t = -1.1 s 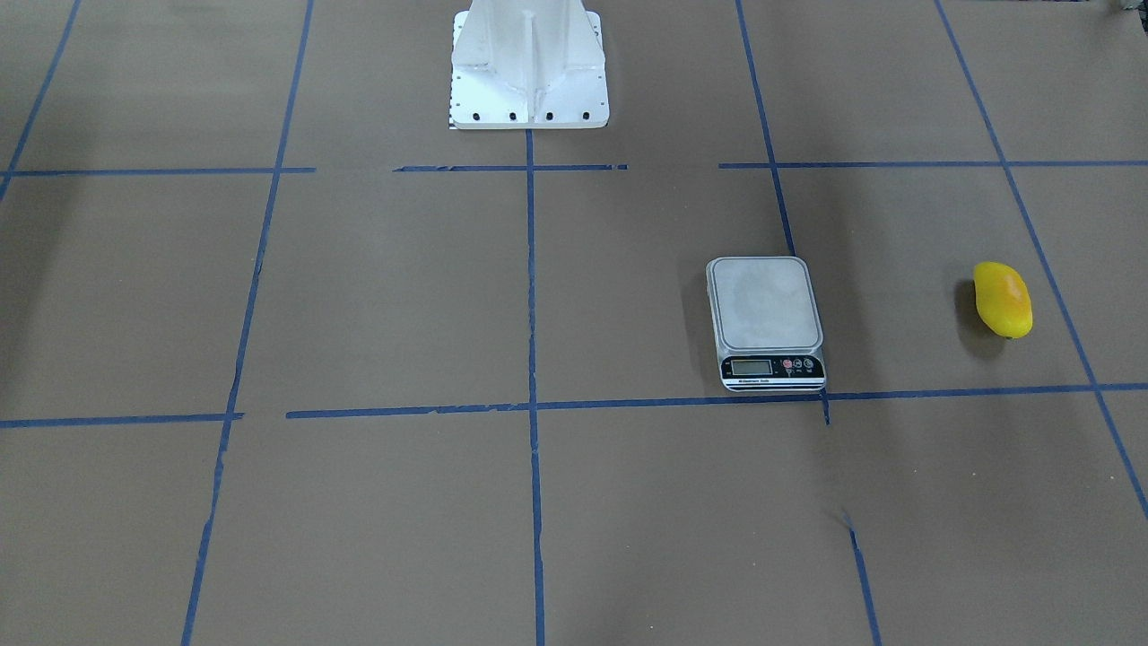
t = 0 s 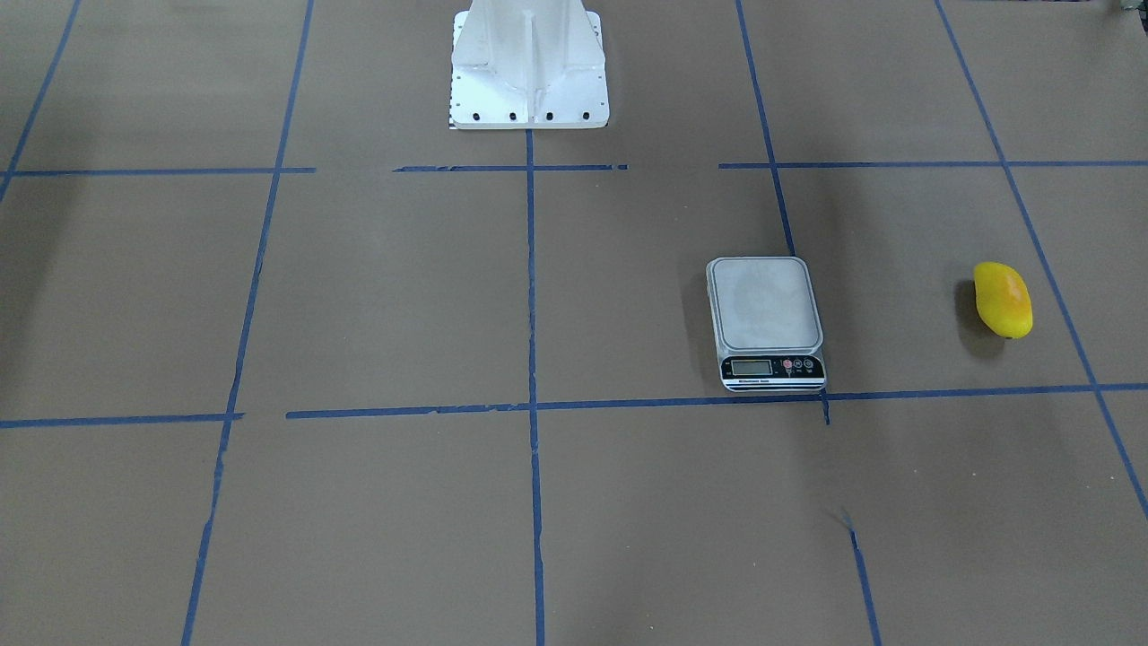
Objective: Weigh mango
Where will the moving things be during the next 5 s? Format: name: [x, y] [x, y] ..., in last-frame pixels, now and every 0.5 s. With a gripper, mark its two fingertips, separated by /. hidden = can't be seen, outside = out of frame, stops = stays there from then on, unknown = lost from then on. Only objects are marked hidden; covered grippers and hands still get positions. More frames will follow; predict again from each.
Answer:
yellow mango: [1003, 300] [1003, 300] [1003, 300] [1002, 300] [1002, 300] [985, 299] [909, 294] [833, 289] [793, 288] [781, 290] [773, 290]
robot's left gripper: outside outside/[1091, 267] [1101, 280]/[1042, 277] [1057, 293]/[1001, 290] [1033, 299]/[979, 294] [1008, 299]/[972, 295] [962, 297]/[923, 294] [848, 289]/[810, 287] [806, 286]/[768, 284] [790, 289]/[752, 286] [786, 290]/[746, 286]

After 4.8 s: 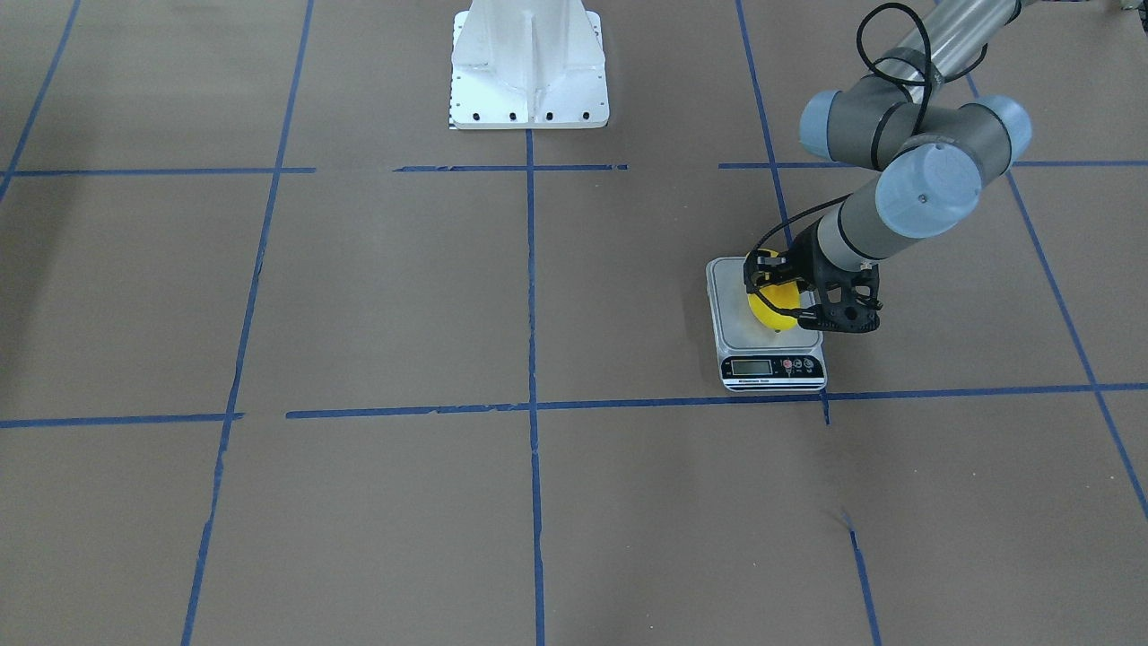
robot's left gripper: [786, 289]/[748, 285] [797, 288]/[739, 282] [867, 287]/[807, 282] [1038, 283]/[975, 279] outside/[1128, 263] outside outside outside stops

